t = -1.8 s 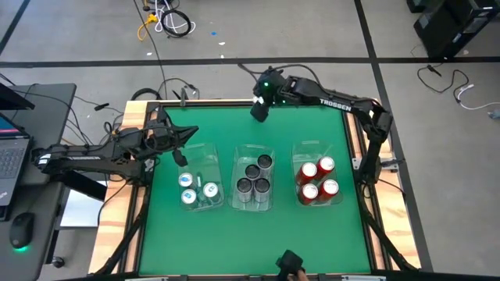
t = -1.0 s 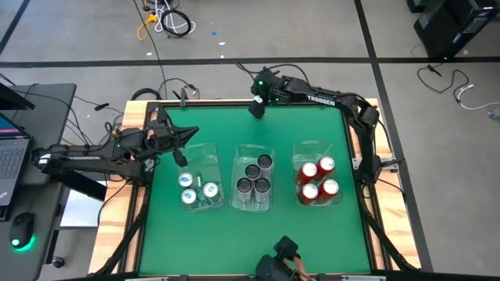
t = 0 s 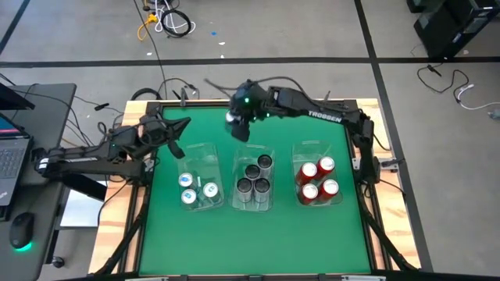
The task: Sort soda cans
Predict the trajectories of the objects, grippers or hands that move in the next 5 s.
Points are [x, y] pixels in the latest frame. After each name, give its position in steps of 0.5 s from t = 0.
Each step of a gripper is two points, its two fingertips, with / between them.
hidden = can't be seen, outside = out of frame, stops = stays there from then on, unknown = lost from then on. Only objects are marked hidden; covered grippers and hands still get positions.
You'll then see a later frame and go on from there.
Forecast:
silver can with blue tab: [233, 123] [216, 152] [213, 165] [212, 175] [211, 177] [211, 177] [211, 177] [211, 177] [215, 176] stops
robot's left gripper: [190, 118]/[190, 118] [184, 118]/[184, 118] [182, 118]/[183, 118] [183, 119]/[183, 119] [183, 119]/[183, 120] [184, 121]/[184, 121] [195, 137]/[195, 137] [207, 143]/[207, 143] [218, 143]/[218, 143] [224, 142]/[224, 142] [222, 143]/[222, 143]
robot's right gripper: [231, 121]/[234, 111] [214, 153]/[216, 141] [210, 169]/[211, 158] [210, 178]/[210, 167] [210, 180]/[210, 168] [206, 181]/[206, 165] [222, 152]/[221, 147] [256, 132]/[256, 132] [274, 138]/[274, 138] [276, 138]/[276, 138] [278, 155]/[278, 155]

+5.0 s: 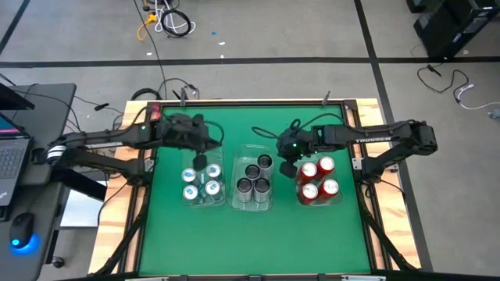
robot's left gripper: [222, 143]/[222, 143] [180, 140]/[180, 140] [181, 149]/[181, 149] [188, 147]/[188, 147] [184, 152]/[184, 152] [180, 189]/[180, 189] [177, 208]/[177, 208] [189, 209]/[189, 209] stops
robot's right gripper: [278, 155]/[278, 155] [280, 157]/[280, 157] [276, 156]/[276, 156] [272, 151]/[272, 151] [278, 156]/[278, 156] [279, 198]/[279, 198] [275, 204]/[275, 204] [274, 199]/[274, 199] [312, 192]/[312, 192] [345, 177]/[345, 177] [342, 172]/[342, 172]

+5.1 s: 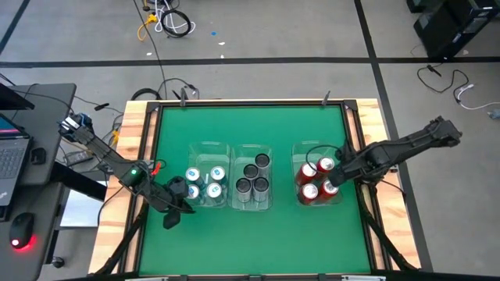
clear bin of red cans: [316, 173] [316, 173] [316, 173] [310, 175] [301, 178] [300, 179] [299, 178] [297, 173] [295, 169] stops
robot's left gripper: [192, 211]/[192, 211] [192, 211]/[192, 211] [192, 211]/[192, 211] [192, 211]/[192, 211] [193, 211]/[193, 211] [194, 209]/[194, 209] [195, 209]/[195, 209] [195, 209]/[195, 209] [195, 208]/[195, 208] [207, 212]/[207, 212] [227, 211]/[227, 211]
robot's right gripper: [342, 172]/[342, 172] [340, 172]/[340, 172] [337, 171]/[337, 171] [334, 176]/[334, 176] [320, 179]/[320, 179] [324, 168]/[324, 168] [310, 209]/[310, 209] [300, 215]/[300, 215] [291, 207]/[291, 207] [278, 210]/[278, 210] [271, 207]/[271, 207]

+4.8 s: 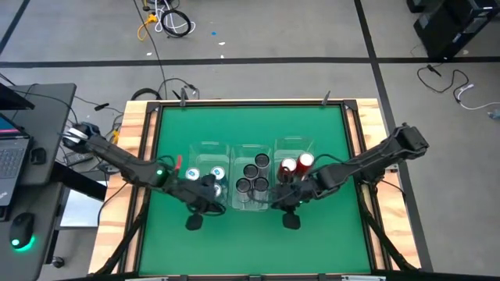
robot's left gripper: [221, 211]/[221, 211] [233, 209]/[233, 209] [234, 200]/[234, 200] [232, 193]/[232, 193] [228, 170]/[228, 170] [224, 155]/[224, 155] [223, 154]/[223, 154] [223, 154]/[223, 154] [223, 153]/[223, 153] [219, 146]/[219, 146] [209, 140]/[209, 140]
robot's right gripper: [273, 208]/[273, 208] [270, 204]/[270, 204] [272, 199]/[272, 199] [277, 186]/[277, 186] [288, 149]/[288, 149] [298, 133]/[299, 133] [300, 138]/[300, 138] [300, 142]/[300, 142] [302, 143]/[302, 143] [292, 137]/[292, 137] [292, 142]/[292, 142]

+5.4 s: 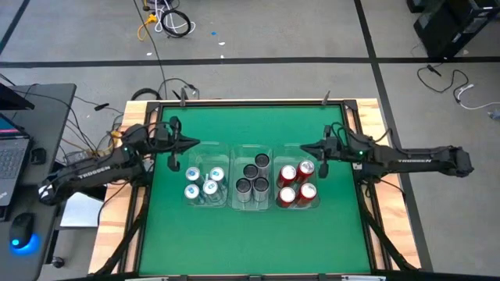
robot's left gripper: [200, 141]/[200, 141] [191, 141]/[191, 141] [189, 142]/[189, 142] [191, 140]/[191, 140] stops
robot's right gripper: [300, 147]/[300, 147] [307, 153]/[307, 153] [313, 158]/[313, 158] [313, 158]/[313, 158] [314, 155]/[314, 155] stops

